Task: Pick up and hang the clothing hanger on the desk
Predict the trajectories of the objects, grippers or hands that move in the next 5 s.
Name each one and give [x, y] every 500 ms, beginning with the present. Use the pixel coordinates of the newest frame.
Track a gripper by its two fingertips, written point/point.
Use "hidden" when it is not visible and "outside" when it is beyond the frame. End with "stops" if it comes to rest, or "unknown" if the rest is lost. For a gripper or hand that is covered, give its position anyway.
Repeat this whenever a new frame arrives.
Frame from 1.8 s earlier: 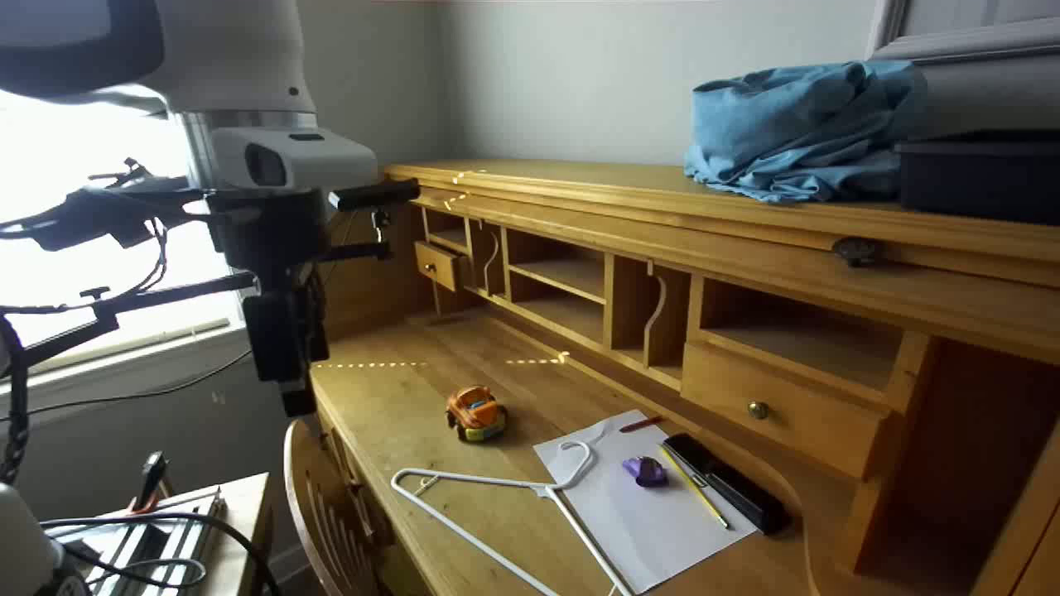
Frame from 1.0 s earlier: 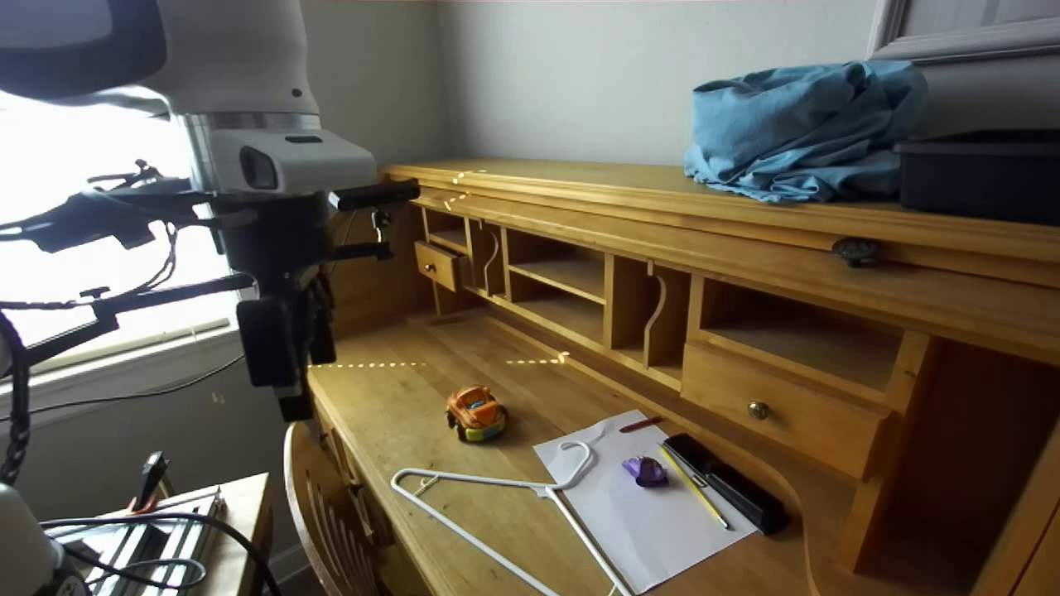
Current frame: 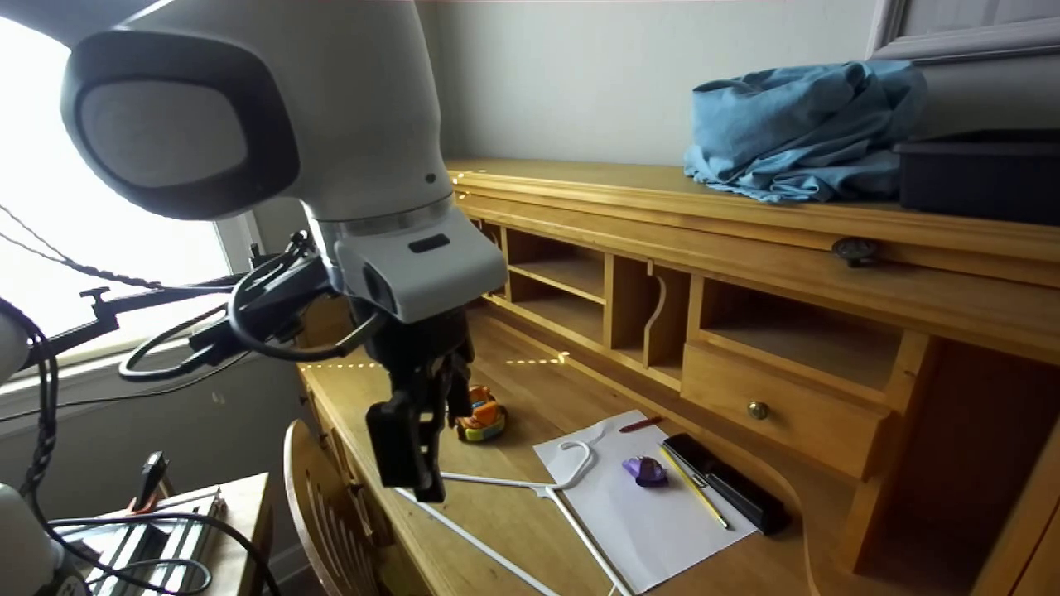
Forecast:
gripper: [433, 496]/[462, 420] [445, 509]/[478, 430] [523, 555]/[545, 474] [567, 568]/[580, 495] [580, 581]/[602, 511] [578, 588]/[601, 519] outside/[599, 539] outside/[614, 534] outside/[622, 542] outside/[624, 560] [624, 578]/[626, 572]

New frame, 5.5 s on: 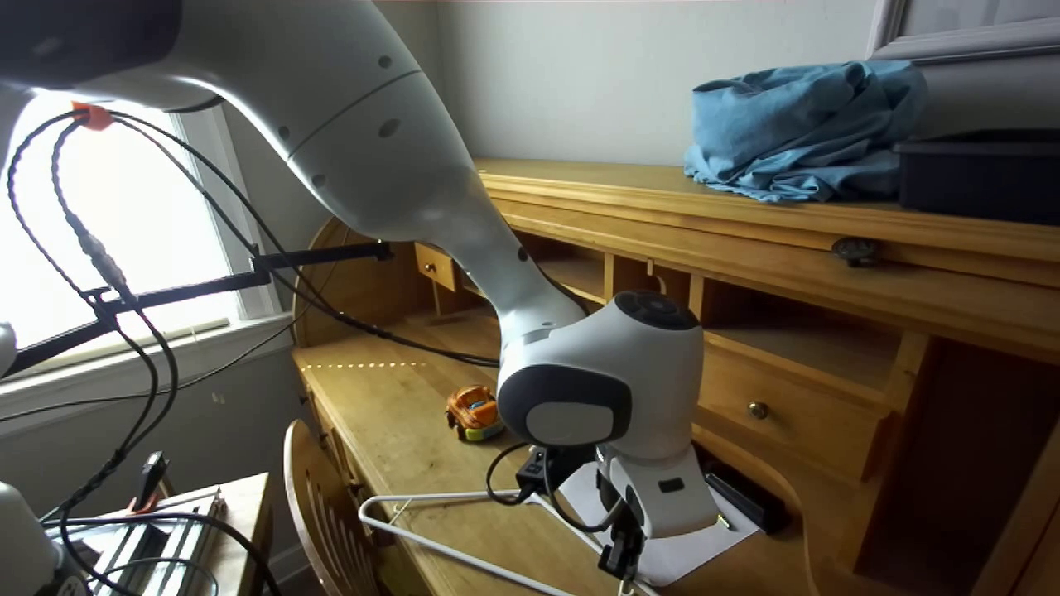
white clothes hanger: [517, 541] [514, 536] [511, 531] [508, 528] [505, 536] [502, 543] [507, 540] [524, 518] [540, 497] [553, 494] [564, 497]
gripper: [624, 575]/[625, 574] [600, 582]/[615, 552] [576, 585]/[606, 533] [571, 583]/[607, 536] [580, 574]/[599, 552] [589, 565]/[593, 560] [594, 562]/[598, 558] [624, 531]/[628, 526] [632, 516]/[637, 511] [622, 510]/[627, 505] [645, 518]/[650, 513]

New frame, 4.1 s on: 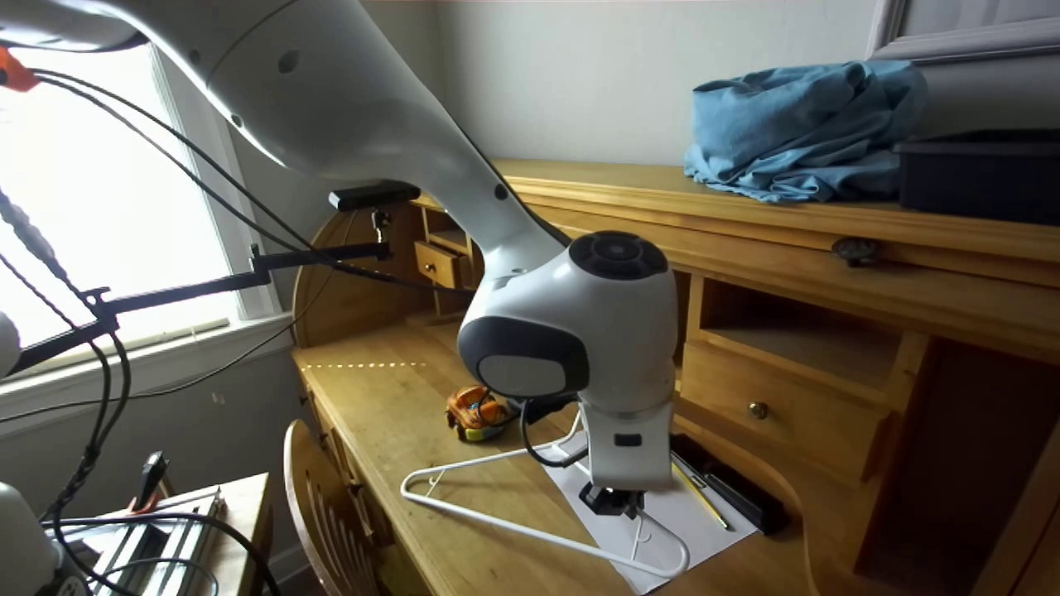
white clothes hanger: [545, 492] [556, 495] [567, 498] [563, 498] [565, 499] [574, 500] [583, 503] [587, 510] [589, 519] [596, 528] [609, 551]
gripper: [628, 513]/[633, 509] [623, 511]/[628, 506] [653, 517]/[658, 512] [649, 518]/[655, 513] [652, 515]/[657, 509] [660, 515]/[665, 510] [660, 525]/[666, 519] [658, 532]/[666, 526] [658, 543]/[666, 537] [672, 553]/[681, 547] [687, 588]/[697, 582]

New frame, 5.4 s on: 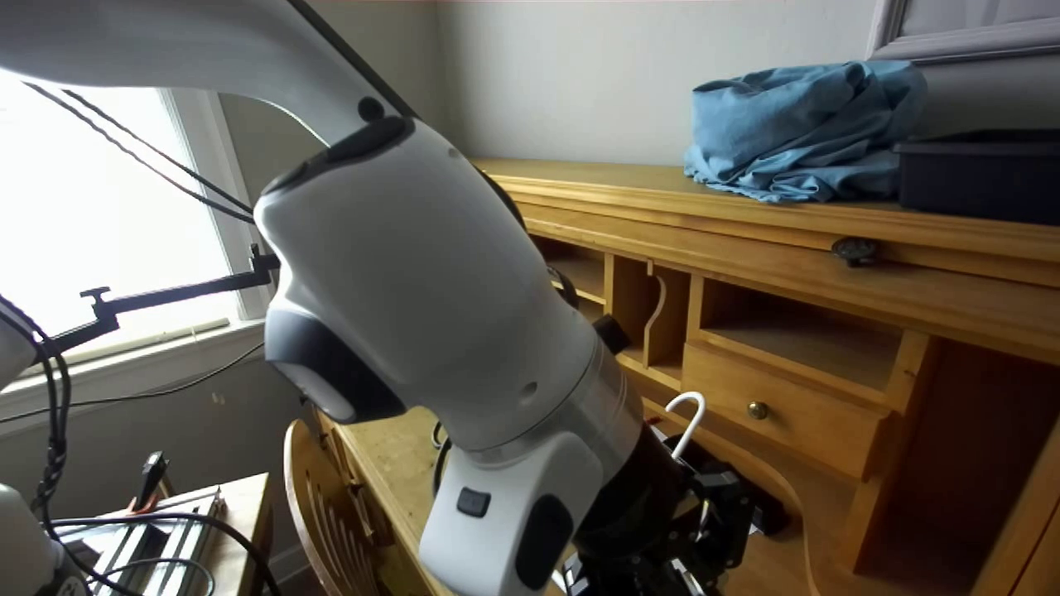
white clothes hanger: [624, 565] [648, 559] [671, 558] [684, 556] [697, 555] [709, 553] [713, 554] [706, 538] [700, 524] stops
gripper: outside outside outside outside outside outside outside outside outside/[884, 591] [686, 570]/[781, 529] [626, 530]/[710, 487]

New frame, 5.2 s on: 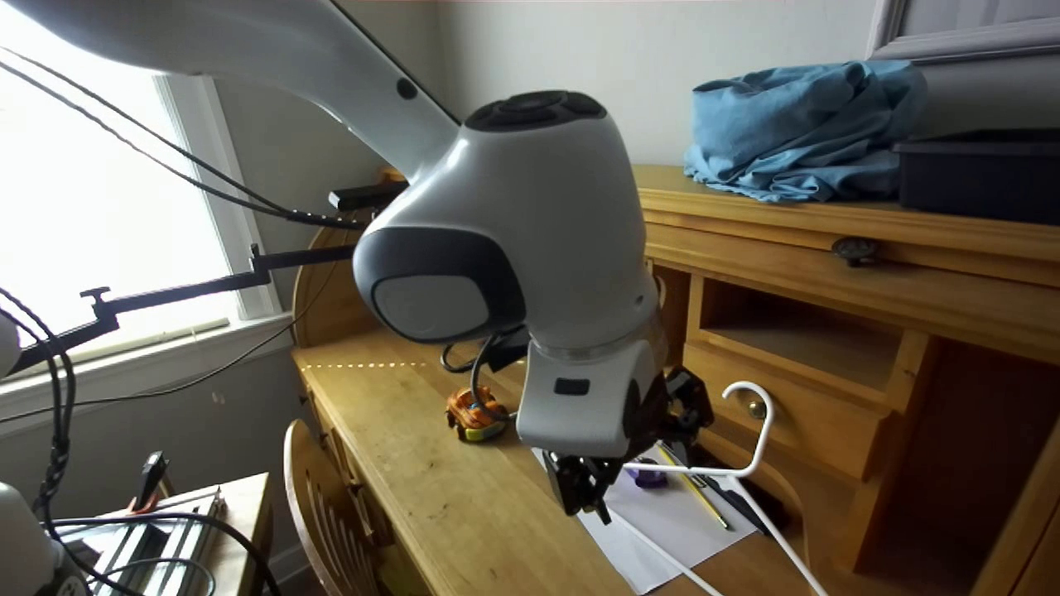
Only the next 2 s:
gripper: [606, 516]/[682, 467] [575, 491]/[627, 426] [545, 481]/[578, 412] [544, 486]/[567, 417] [547, 487]/[566, 418]

